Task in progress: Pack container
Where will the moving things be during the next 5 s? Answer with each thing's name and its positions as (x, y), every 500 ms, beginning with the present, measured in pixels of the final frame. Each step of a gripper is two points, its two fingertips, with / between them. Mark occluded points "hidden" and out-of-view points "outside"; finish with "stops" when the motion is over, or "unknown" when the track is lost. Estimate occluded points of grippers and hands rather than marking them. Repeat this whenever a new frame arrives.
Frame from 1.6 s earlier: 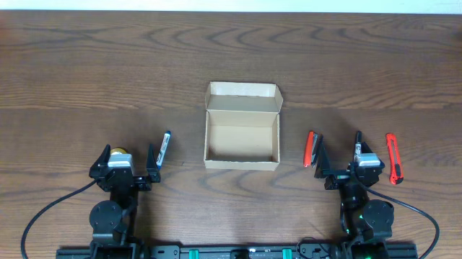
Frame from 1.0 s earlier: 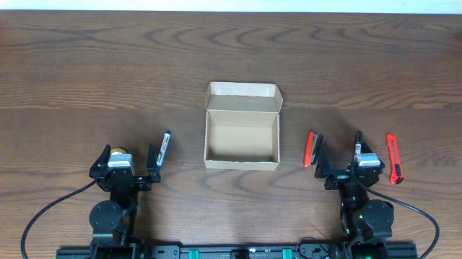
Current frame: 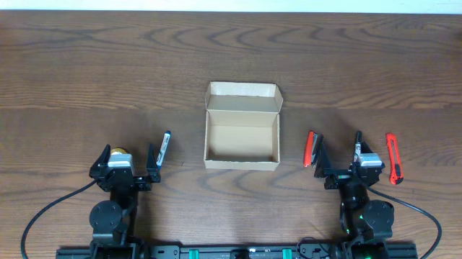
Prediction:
robot's right gripper: (322, 144)/(361, 143) (322, 140)/(358, 141) (310, 133)/(345, 137) (307, 133)/(339, 149) (295, 139)/(326, 150) (293, 141)/(325, 149) (296, 143)/(327, 152) (303, 139)/(319, 144) (310, 140)/(311, 140) (310, 140)/(311, 140) (315, 131)/(316, 131)

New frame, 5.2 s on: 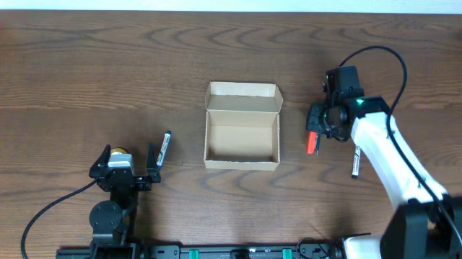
red stapler: (315, 133) (274, 131) (256, 140) (253, 149) (253, 152) (239, 144) (236, 142) stops
robot's right gripper: (315, 123)/(316, 123) (262, 120)/(263, 119) (244, 135)/(244, 134) (239, 146)/(240, 145) (239, 155)/(241, 146) (227, 137)/(237, 110) (279, 75)/(313, 66) (362, 108)/(396, 125) (376, 130)/(405, 152) (349, 145)/(376, 160) (343, 151)/(369, 163)

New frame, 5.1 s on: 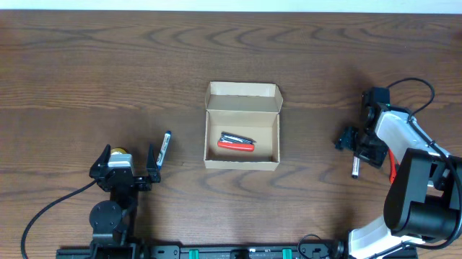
black-capped marker: (357, 155) (357, 155) (357, 155) (351, 154) (339, 130) hidden hidden (245, 147) (244, 154) (244, 159) (244, 160)
robot's right gripper: (343, 149)/(368, 161) (340, 141)/(366, 152) (340, 143)/(361, 152) (349, 150)/(349, 150) (341, 143)/(341, 143) (281, 95)/(281, 95) (244, 128)/(244, 128) (237, 141)/(237, 141) (241, 152)/(242, 143) (241, 152)/(242, 140) (293, 109)/(313, 99)

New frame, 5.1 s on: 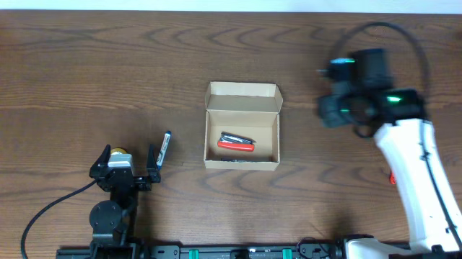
red utility knife: (394, 158) (394, 158) (394, 158) (394, 158) (394, 158) (392, 159) (389, 159) (386, 158) (385, 156) (330, 113) (273, 122)
robot's right gripper: (323, 111)/(348, 106) (404, 136)/(436, 147) (390, 144)/(420, 151) (389, 141)/(417, 145) (376, 156)/(402, 158) (374, 153)/(397, 155) (377, 152)/(390, 153) (384, 152)/(385, 152) (384, 152)/(385, 152) (338, 93)/(339, 93) (253, 120)/(253, 119)

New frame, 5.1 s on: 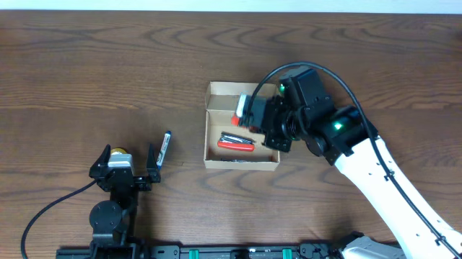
red utility knife: (262, 127) (255, 135) (248, 143) (248, 150) (245, 156) stops
robot's left gripper: (110, 146)/(150, 146) (111, 146)/(150, 146) (110, 146)/(150, 146) (110, 146)/(150, 146) (112, 149)/(150, 148) (99, 146)/(141, 140) (113, 126)/(154, 122) (130, 131)/(164, 134) (138, 152)/(173, 156) (148, 158)/(180, 162) (162, 160)/(171, 161)
robot's right gripper: (253, 127)/(254, 125) (242, 135)/(242, 134) (239, 142)/(239, 141) (240, 152)/(240, 143) (236, 148)/(238, 130) (267, 86)/(294, 55) (385, 67)/(431, 67) (374, 88)/(414, 91) (370, 93)/(409, 97) stops

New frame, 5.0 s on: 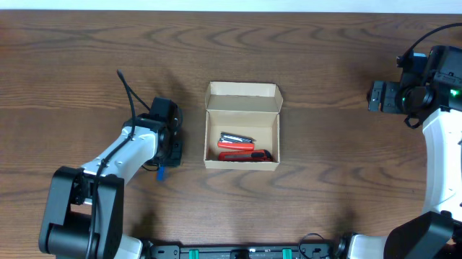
blue-capped marker: (165, 155) (169, 156) hidden hidden (237, 132) (241, 138) (245, 145) (247, 151) (248, 155) stops
robot's left gripper: (162, 160)/(171, 161) (168, 161)/(169, 161) (210, 114)/(211, 115) (249, 147)/(249, 148) (246, 140)/(246, 141) (239, 134)/(239, 135) (246, 138)/(246, 154) (242, 135)/(243, 154) (173, 89)/(202, 113) (103, 109)/(144, 110) (117, 153)/(152, 150)

